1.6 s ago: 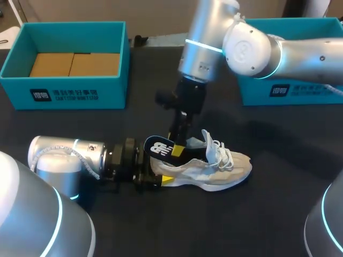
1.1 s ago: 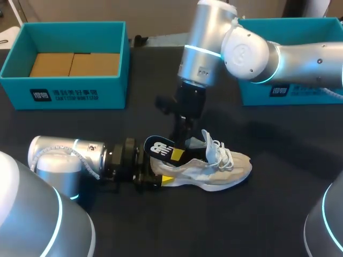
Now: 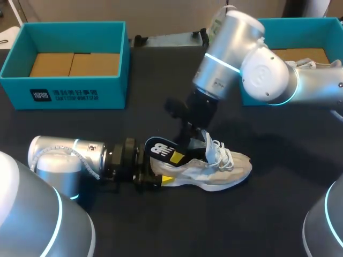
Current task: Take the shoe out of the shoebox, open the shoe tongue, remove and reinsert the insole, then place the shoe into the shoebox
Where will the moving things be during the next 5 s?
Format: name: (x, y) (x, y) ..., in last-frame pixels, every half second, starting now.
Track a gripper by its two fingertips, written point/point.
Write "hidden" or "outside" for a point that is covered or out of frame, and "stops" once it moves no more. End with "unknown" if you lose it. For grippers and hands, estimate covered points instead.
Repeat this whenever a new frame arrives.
black and blue insole: (187, 157) (182, 153) (177, 148) (167, 127) (163, 111) (172, 103) (186, 96) (200, 92) (208, 87) (215, 92) (224, 99)
robot's right gripper: (174, 163)/(172, 157) (170, 156)/(169, 155) (166, 151)/(165, 150) (150, 127)/(150, 127) (153, 113)/(153, 113) (154, 92)/(153, 91) (168, 91)/(168, 91) (185, 79)/(185, 78) (193, 74)/(193, 74) (202, 82)/(202, 81) (212, 82)/(212, 82)

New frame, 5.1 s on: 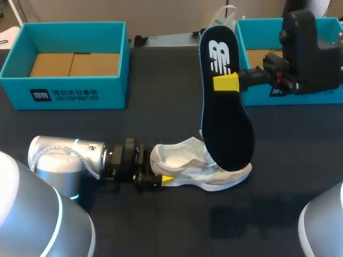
black and blue insole: (226, 100) (229, 103) (231, 106) stops
robot's left gripper: (174, 158)/(174, 178) (174, 158)/(174, 178) (173, 153)/(173, 176) (166, 152)/(163, 176) (157, 147)/(152, 169) (155, 145)/(150, 168) (153, 139)/(146, 162) (156, 137)/(150, 160) (158, 139)/(154, 163) (163, 135)/(160, 160) (180, 128)/(177, 152)
robot's right gripper: (213, 84)/(213, 84) (218, 90)/(218, 90) stops

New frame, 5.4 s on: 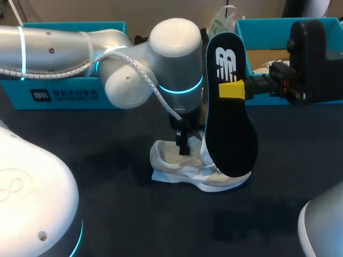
white and beige sneaker: (200, 165) (200, 165) (198, 164) (195, 162) (188, 165) (176, 171) (164, 177) (162, 181) (167, 185) (172, 188) (175, 190)
robot's left gripper: (187, 134)/(186, 155) (184, 139)/(183, 156) (184, 149)/(184, 150) (186, 143)/(185, 144) (182, 138)/(181, 140) (178, 141)/(176, 142) (169, 148)/(167, 149) (171, 159)/(169, 160) (179, 167)/(177, 167) (185, 170)/(184, 170) (201, 162)/(185, 166)

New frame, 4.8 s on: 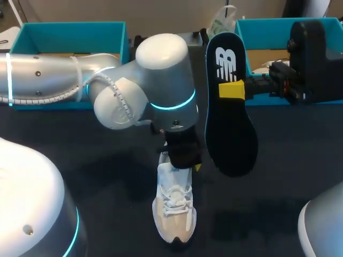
black and blue insole: (231, 106) (231, 106) (231, 106) (231, 106) (233, 107) (232, 90) (228, 76) (223, 72) (218, 70) (212, 69) (208, 72)
robot's left gripper: (193, 169)/(185, 170) (211, 141)/(183, 151) (198, 112)/(174, 130) (188, 96)/(170, 117) (174, 72)/(168, 97) (166, 68)/(168, 93) stops
robot's right gripper: (219, 91)/(219, 91) (219, 91)/(219, 91) (219, 91)/(219, 91) (219, 91)/(219, 91) (219, 91)/(219, 91) (224, 70)/(224, 70) (217, 59)/(216, 59) (217, 51)/(217, 51) (214, 47)/(214, 47) (197, 45)/(197, 46) (198, 48)/(198, 49)

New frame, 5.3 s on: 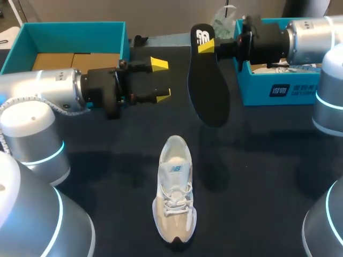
black and blue insole: (207, 77) (207, 77) (206, 78) (206, 78) (206, 78) (206, 77) (206, 76) (207, 74) (205, 74) (187, 82) (170, 84)
robot's left gripper: (167, 68)/(170, 92) (180, 67)/(181, 90) (196, 66)/(195, 88) (204, 64)/(204, 86) (202, 65)/(201, 86) (203, 67)/(203, 79) (203, 65)/(203, 74) (205, 68)/(204, 72) (205, 69)/(205, 71) (185, 78)/(185, 80) (167, 82)/(168, 85)
robot's right gripper: (198, 52)/(198, 52) (197, 54)/(197, 55) (197, 54)/(197, 55) (197, 54)/(197, 55) (197, 54)/(197, 55) (197, 54)/(197, 55) (197, 54)/(197, 55) (197, 54)/(197, 55) (197, 51)/(197, 55) (207, 43)/(207, 66) (213, 44)/(212, 70)

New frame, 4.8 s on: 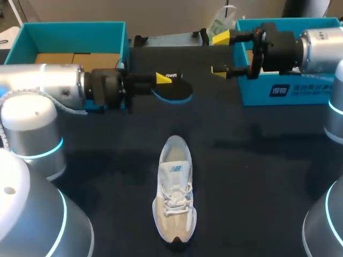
black and blue insole: (172, 88) (168, 78) (169, 75) (169, 74) (166, 83) (166, 90) (168, 92) (170, 94) stops
robot's right gripper: (212, 44)/(212, 69) (213, 44)/(212, 70) (213, 44)/(212, 70) (213, 44)/(212, 70) (213, 44)/(212, 70) (213, 45)/(212, 70) (209, 47)/(216, 69) (202, 39)/(218, 59) (194, 41)/(219, 56) (166, 42)/(197, 51) (148, 47)/(184, 47)

